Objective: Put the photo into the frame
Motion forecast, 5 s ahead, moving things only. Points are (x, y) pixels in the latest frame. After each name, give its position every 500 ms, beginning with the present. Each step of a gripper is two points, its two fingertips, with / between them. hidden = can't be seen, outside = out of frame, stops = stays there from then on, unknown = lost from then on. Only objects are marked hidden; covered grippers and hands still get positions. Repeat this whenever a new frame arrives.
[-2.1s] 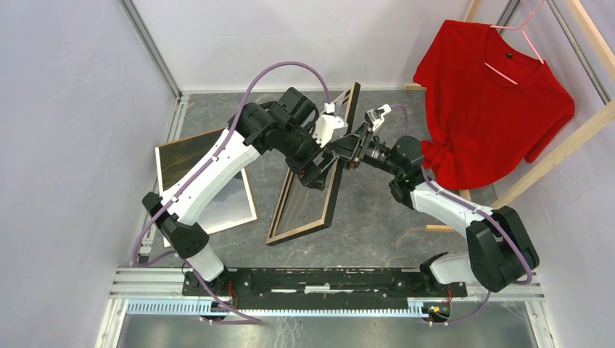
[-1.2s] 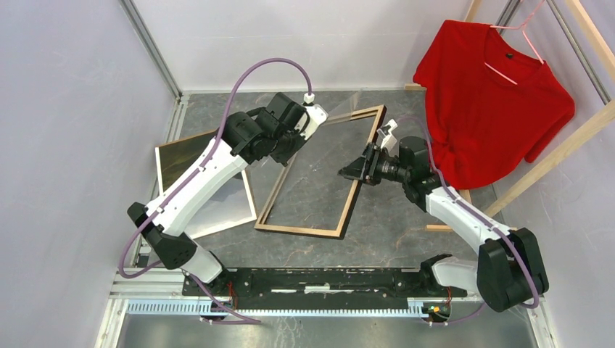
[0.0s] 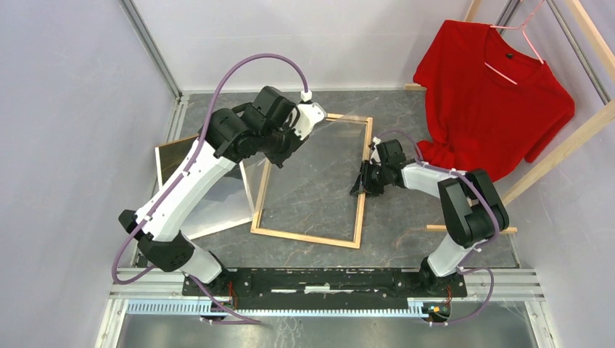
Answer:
clear glazing sheet: (301, 160) (301, 136) (304, 122) (304, 141) (313, 170) (319, 180) stops
robot's left gripper: (290, 154)/(290, 154) (283, 138)/(283, 138) (280, 130)/(280, 130) (271, 131)/(271, 131) (297, 189)/(299, 192) (313, 199)/(323, 210) (279, 156)/(295, 169) (240, 146)/(253, 155) (240, 149)/(252, 157) (243, 161)/(255, 169) (245, 173)/(256, 182)
robot's right gripper: (352, 193)/(357, 194) (356, 187)/(361, 187) (367, 187)/(375, 187) (353, 170)/(374, 171) (346, 187)/(356, 196) (329, 186)/(339, 196) (325, 194)/(340, 206) (320, 197)/(336, 208) (318, 194)/(330, 208) (318, 192)/(326, 204) (331, 184)/(331, 184)

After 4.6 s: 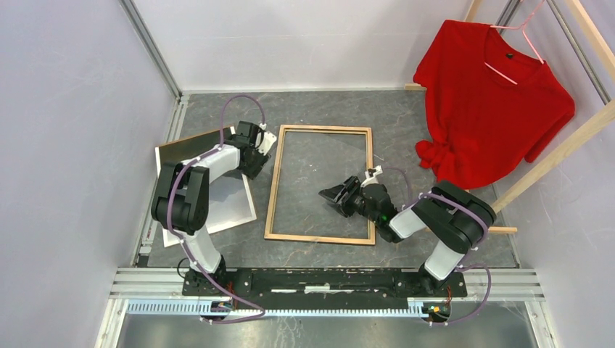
robot's left gripper: (243, 167)/(254, 175) (245, 174)/(257, 183) (245, 164)/(257, 173) (246, 166)/(257, 175) (247, 166)/(259, 174) (252, 168)/(263, 176) (255, 169)/(266, 178) (256, 169)/(267, 178) stops
robot's right gripper: (320, 192)/(326, 200) (331, 179)/(331, 179) (340, 184)/(340, 184) (347, 182)/(347, 182) (351, 182)/(351, 182) (353, 184)/(353, 184) (351, 181)/(351, 181) stops

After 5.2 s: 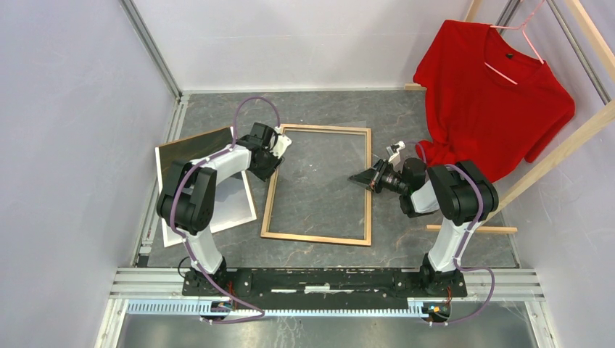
robot's right gripper: (349, 178)/(349, 178) (347, 178)/(347, 178) (348, 180)/(348, 180) (346, 174)/(346, 174) (345, 172)/(345, 172) (345, 172)/(345, 172) (343, 171)/(343, 171) (343, 174)/(343, 174) (342, 179)/(342, 179) (339, 180)/(343, 183) (336, 184)/(345, 187)

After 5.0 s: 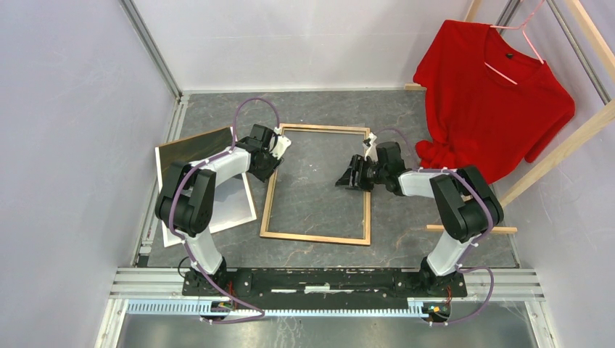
wooden picture frame: (320, 183) (321, 183) (325, 183) (325, 183) (331, 181) stops
clear glazing sheet: (320, 183) (321, 183) (325, 183) (325, 183) (331, 181) stops
robot's left gripper: (260, 172)/(268, 179) (261, 172)/(269, 179) (262, 172)/(270, 179) (263, 172)/(271, 179) (271, 173)/(279, 181) (191, 144)/(213, 150) (144, 202)/(154, 203) (151, 213)/(160, 214) (153, 206)/(164, 206) (142, 217)/(152, 216) (146, 217)/(156, 216)
robot's right gripper: (336, 184)/(346, 187) (338, 183)/(358, 184) (347, 180)/(370, 180) (358, 173)/(382, 173) (353, 169)/(376, 168) (295, 159)/(316, 151) (273, 186)/(293, 176) (271, 191)/(291, 181) (265, 188)/(285, 181) (251, 189)/(270, 183) (253, 192)/(272, 187)

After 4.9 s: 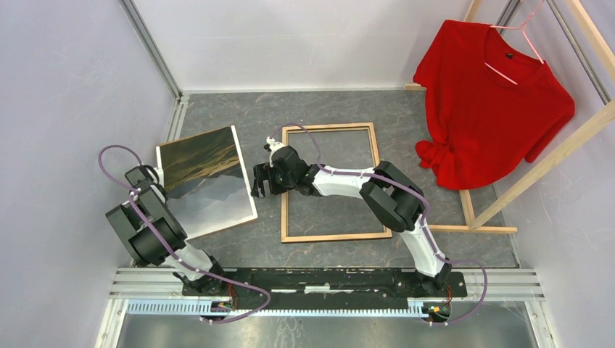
wooden picture frame: (333, 181) (334, 181) (335, 182) (339, 183) (341, 184) (341, 184) (341, 184) (341, 184) (341, 184) (346, 182) (347, 182)
clear glazing sheet: (333, 181) (334, 181) (335, 182) (339, 183) (341, 184) (341, 184) (341, 184) (341, 184) (341, 184) (346, 182) (347, 182)
landscape photo: (205, 182) (212, 177) (219, 173) (221, 170) (222, 167) (222, 167) (223, 167) (226, 168) (234, 180) (237, 183) (237, 184)
robot's left gripper: (146, 218)/(156, 217) (155, 205)/(165, 205) (168, 197)/(178, 198) (174, 194)/(184, 195) (153, 192)/(167, 193) (154, 187)/(171, 186) (160, 173)/(177, 172) (168, 168)/(184, 167) (174, 169)/(190, 170) (176, 172)/(192, 174) (174, 167)/(192, 168)
robot's right gripper: (253, 193)/(273, 187) (252, 192)/(270, 187) (254, 194)/(272, 189) (254, 208)/(272, 201) (259, 174)/(280, 170) (254, 169)/(275, 164) (254, 173)/(275, 169) (253, 190)/(274, 185) (253, 215)/(272, 210) (264, 195)/(286, 193) (262, 168)/(284, 169)

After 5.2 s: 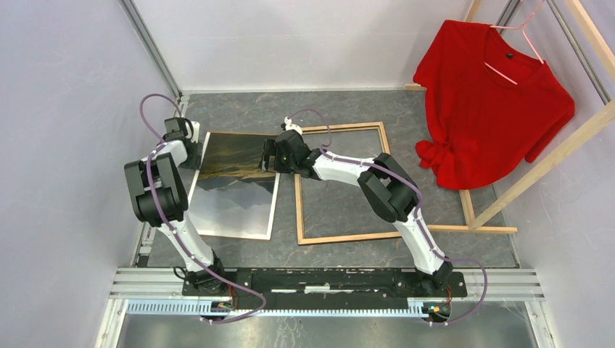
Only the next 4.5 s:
robot's right gripper: (262, 165)/(284, 167) (262, 166)/(284, 167) (262, 175)/(285, 171) (262, 173)/(285, 170) (260, 176)/(281, 175) (259, 177)/(279, 175) (257, 183)/(278, 179) (254, 181)/(275, 177) (255, 186)/(274, 185) (262, 171)/(285, 169)

